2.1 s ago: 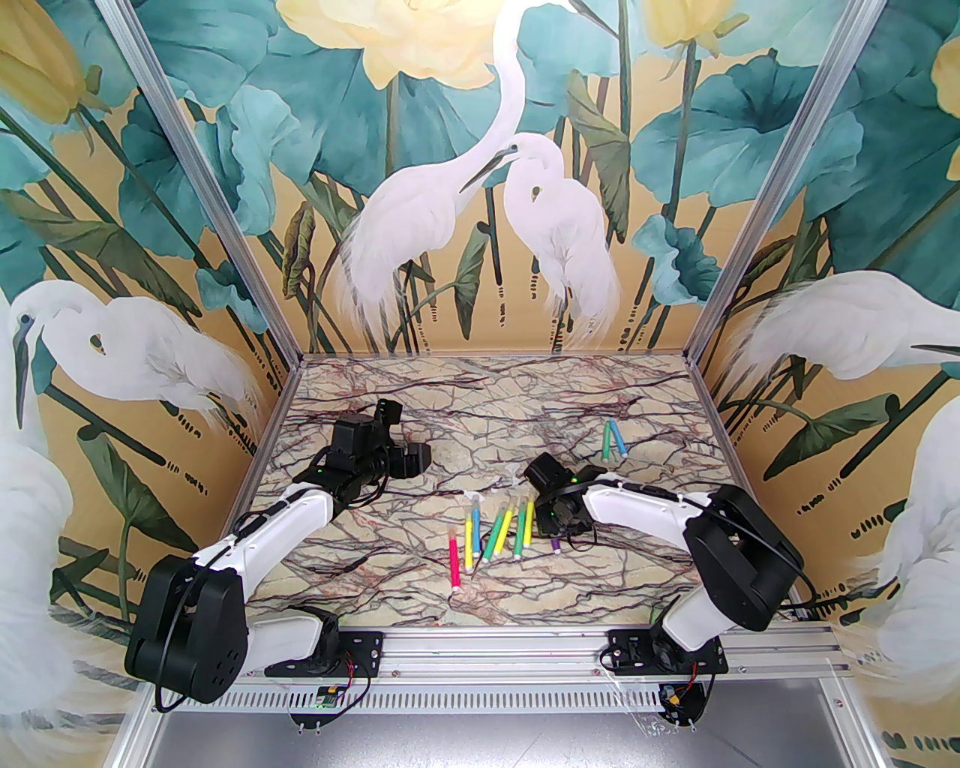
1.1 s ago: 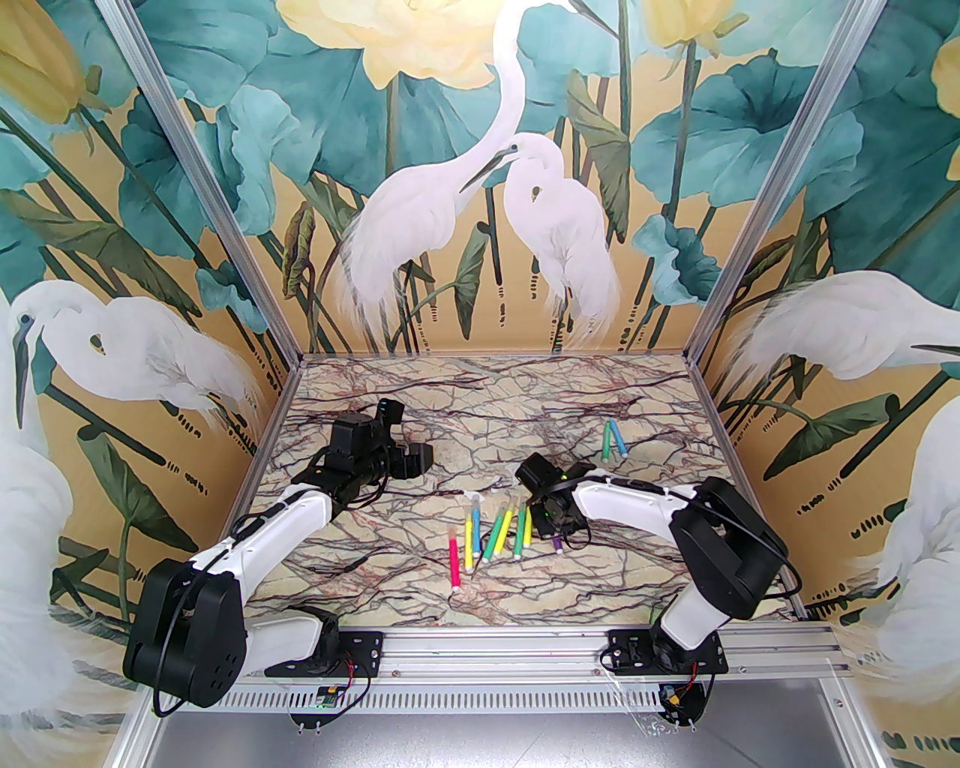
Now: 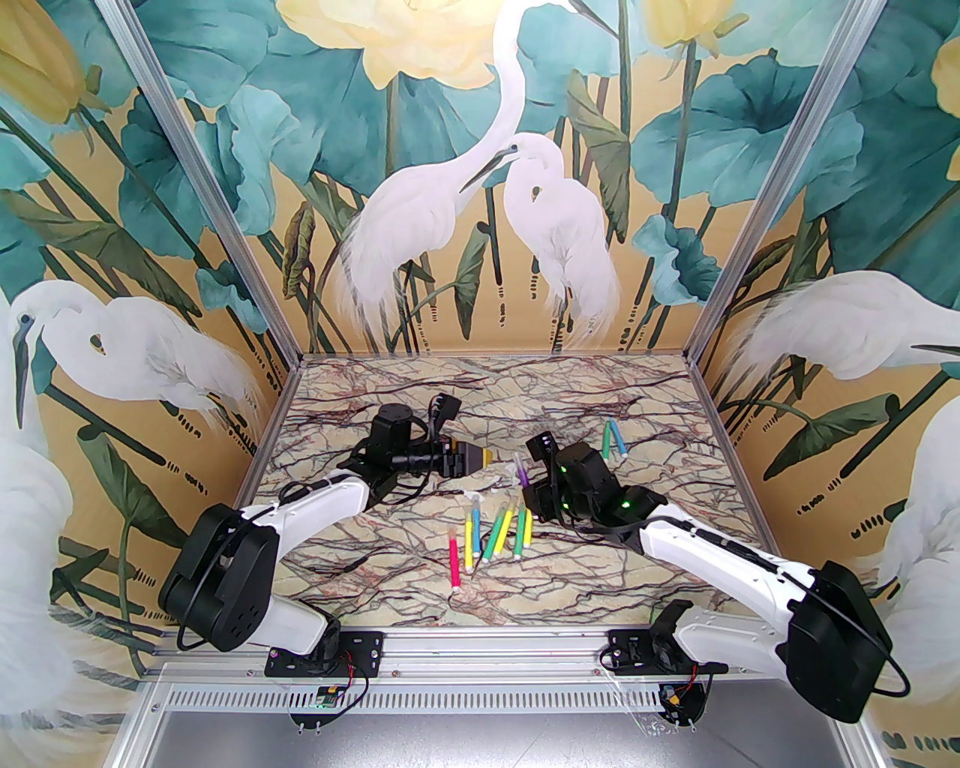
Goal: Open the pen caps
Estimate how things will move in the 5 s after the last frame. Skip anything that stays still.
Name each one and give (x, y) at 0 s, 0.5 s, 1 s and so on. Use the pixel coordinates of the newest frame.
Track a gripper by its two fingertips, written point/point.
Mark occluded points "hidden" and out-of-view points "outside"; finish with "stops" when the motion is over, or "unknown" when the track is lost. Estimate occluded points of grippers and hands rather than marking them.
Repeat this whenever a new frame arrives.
purple highlighter pen: (528, 489) (522, 489) (521, 489) (520, 489) (519, 489) (519, 487) (519, 484) (514, 483) (513, 478) (528, 500) (563, 466)
left gripper: (492, 460)/(492, 452) (504, 460)/(504, 452) (513, 464)/(513, 455) (514, 463)/(514, 457) (514, 461)/(514, 457) (515, 460)/(515, 457) (516, 457)/(516, 454) (509, 453)/(509, 450) (502, 446)/(502, 443) (477, 408)/(477, 405) (443, 436)/(443, 433)
right gripper: (526, 497)/(534, 494) (520, 495)/(528, 492) (519, 495)/(526, 492) (518, 495)/(525, 492) (517, 495)/(524, 492) (516, 495)/(523, 492) (516, 493)/(523, 490) (513, 491)/(521, 488) (513, 488)/(521, 485) (526, 510)/(534, 507) (560, 475)/(567, 472)

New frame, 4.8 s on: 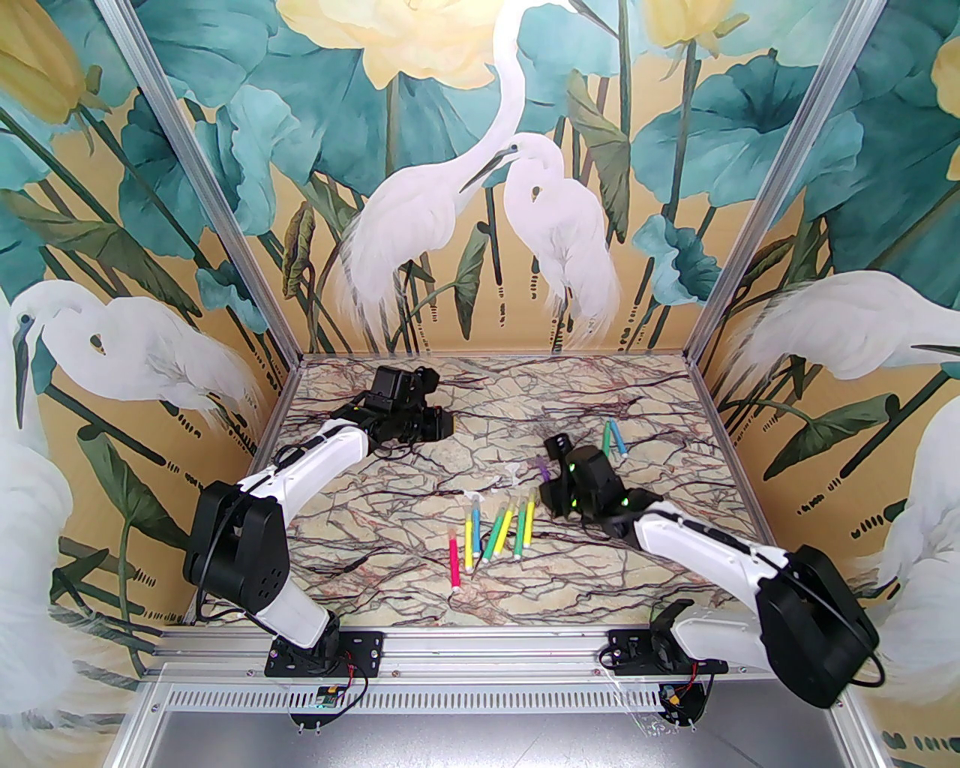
purple highlighter pen: (549, 483) (585, 440) hidden hidden hidden hidden (593, 443) stops
left gripper: (451, 426)/(451, 423) (429, 452)/(429, 449) (425, 453)/(425, 450) (426, 453)/(426, 450) (426, 454)/(426, 449) (425, 456)/(427, 447) (431, 456)/(433, 443) (444, 460)/(445, 446) stops
right gripper: (546, 492)/(554, 489) (581, 449)/(588, 447) (586, 441)/(594, 441) (588, 443)/(595, 443) (586, 443)/(596, 443) (584, 442)/(598, 442) (571, 449)/(587, 448) (545, 479)/(561, 477) (522, 511)/(538, 508) (523, 523)/(540, 520) (531, 522)/(538, 520)

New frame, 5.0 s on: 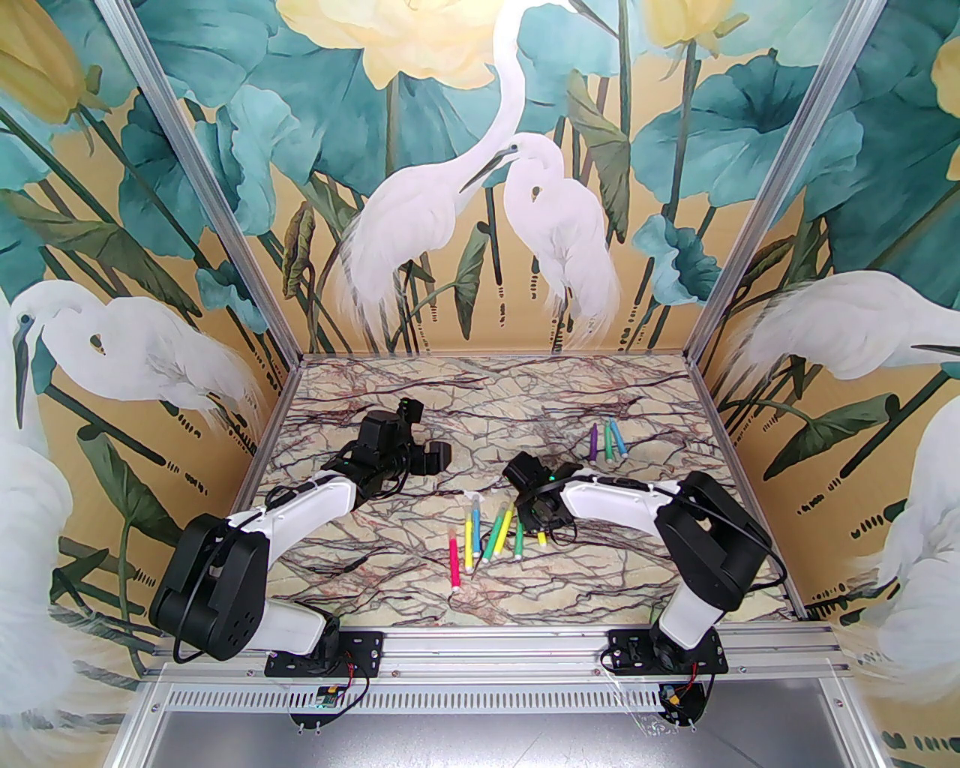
yellow highlighter pen: (535, 520) (535, 519) (529, 508) (522, 498) (518, 491) (518, 491) (518, 491) (520, 488) (524, 486) (520, 481) (534, 473)
left gripper: (450, 462)/(450, 447) (458, 462)/(458, 447) (478, 465)/(478, 453) (499, 469)/(499, 458) (513, 469)/(513, 460) (513, 465)/(513, 460) (515, 463)/(515, 460) (517, 458)/(517, 455) (519, 456)/(519, 453) (514, 452)/(514, 449) (491, 446)/(491, 443)
right gripper: (531, 522)/(538, 520) (531, 520)/(538, 519) (525, 511)/(533, 509) (520, 502)/(527, 500) (516, 497)/(523, 494) (516, 497)/(523, 494) (515, 498)/(522, 495) (517, 495)/(525, 492) (521, 495)/(529, 492) (520, 493)/(527, 490) (533, 485)/(540, 483)

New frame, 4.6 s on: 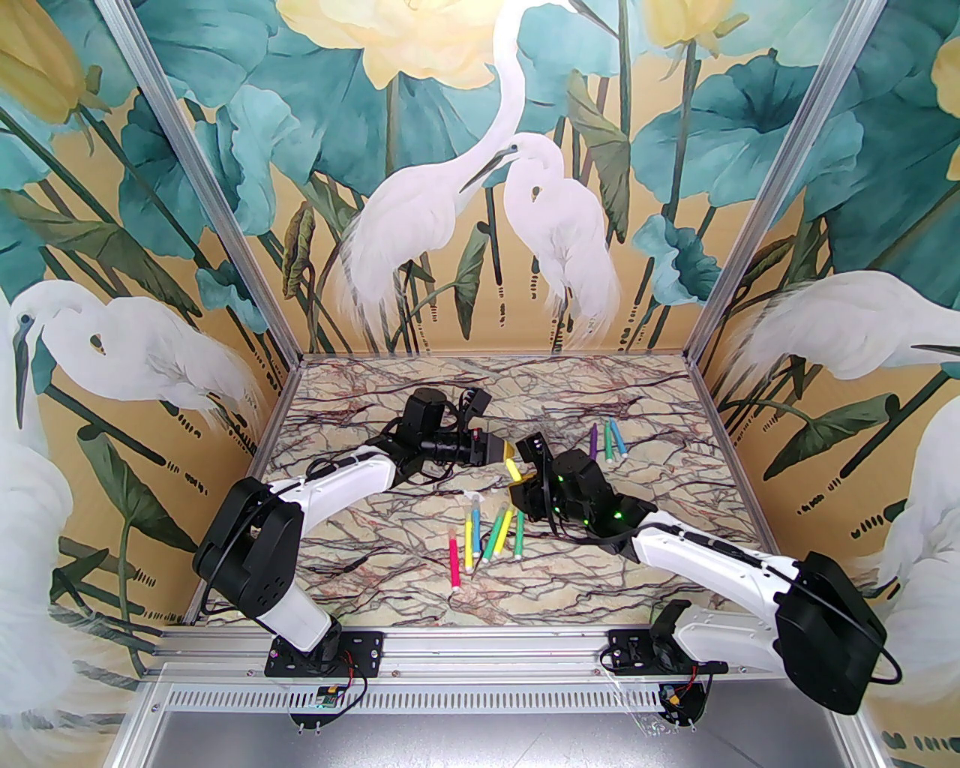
yellow highlighter pen: (519, 480) (537, 472) (556, 464) (569, 446) hidden hidden hidden hidden (583, 446) stops
left gripper: (513, 452)/(513, 449) (485, 444)/(485, 441) (457, 436)/(457, 433) (442, 446)/(442, 443) (435, 452)/(435, 449) (432, 453)/(432, 450) (432, 455)/(433, 449) (431, 457)/(434, 448) (433, 458)/(437, 446) (441, 460)/(443, 448) (441, 475)/(441, 462)
right gripper: (519, 492)/(526, 489) (536, 484)/(544, 481) (553, 476)/(561, 474) (566, 455)/(573, 453) (573, 447)/(580, 445) (577, 448)/(584, 447) (576, 448)/(586, 447) (574, 446)/(588, 446) (570, 447)/(586, 446) (549, 468)/(565, 466) (521, 513)/(538, 511)

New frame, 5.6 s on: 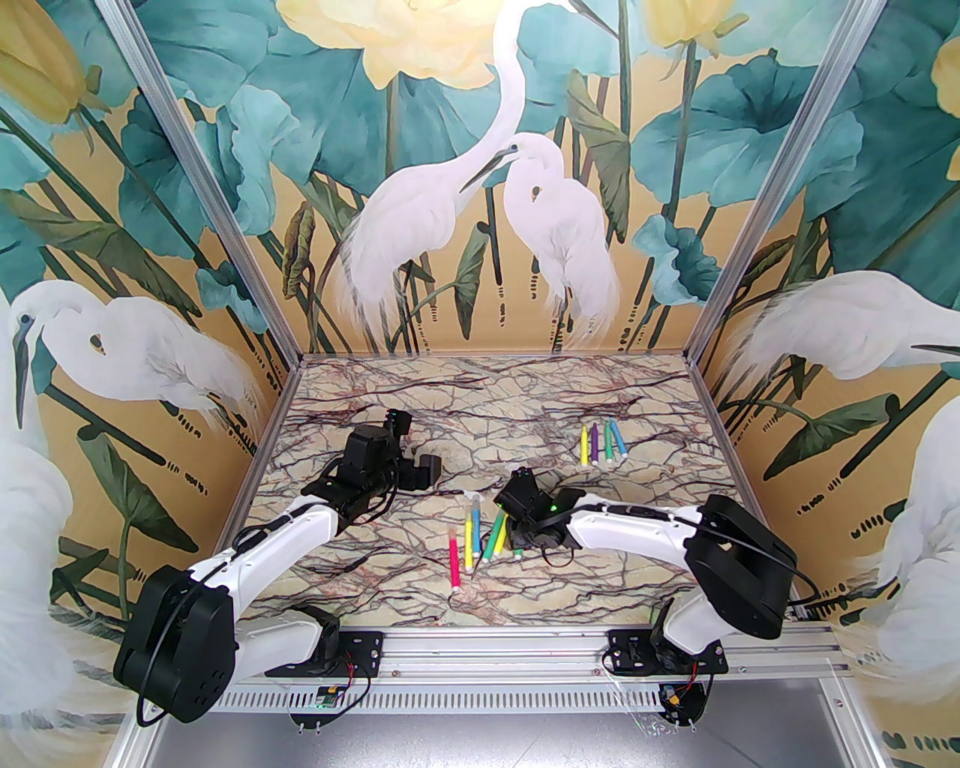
light green highlighter pen: (519, 533) (520, 533) (523, 529) (524, 522) (521, 510) (517, 503) (514, 501) (513, 500) stops
left gripper: (439, 478)/(439, 463) (439, 478)/(439, 463) (444, 479)/(444, 465) (454, 480)/(454, 467) (475, 479)/(475, 468) (493, 477)/(493, 467) (501, 474)/(501, 466) (505, 472)/(505, 466) (509, 469)/(509, 466) (510, 465)/(510, 462) (512, 462)/(512, 459)
right gripper: (511, 536)/(528, 534) (514, 537)/(527, 534) (519, 534)/(528, 531) (521, 529)/(529, 526) (520, 518)/(527, 515) (517, 512)/(524, 509) stops

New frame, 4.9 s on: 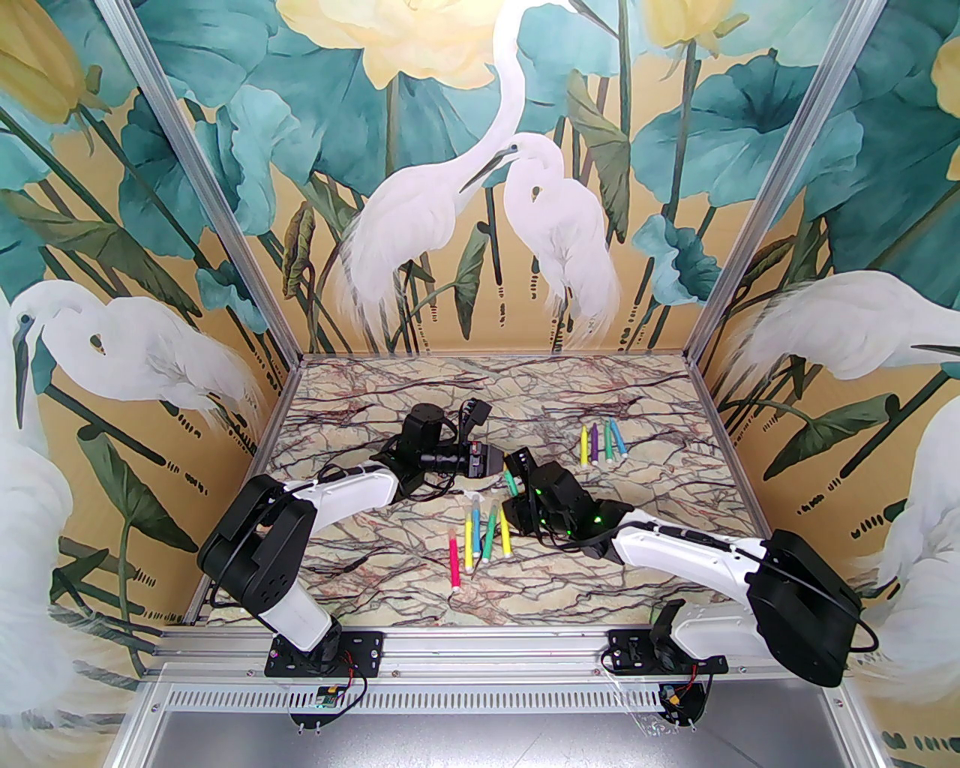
light green highlighter pen: (516, 494) (518, 494) (526, 507) (539, 489) (553, 465) (567, 452) stops
left gripper: (511, 462)/(511, 459) (514, 461)/(514, 458) (496, 436)/(496, 433) (472, 434)/(472, 431) (454, 452)/(455, 449) (441, 471)/(442, 468) (438, 469)/(440, 466) (437, 468)/(441, 461) (437, 469)/(441, 457) (437, 468)/(441, 456) (442, 463)/(447, 452)
right gripper: (514, 505)/(522, 503) (518, 507)/(526, 504) (526, 520)/(534, 517) (538, 503)/(545, 500) (551, 477)/(558, 474) (564, 459)/(571, 457) stops

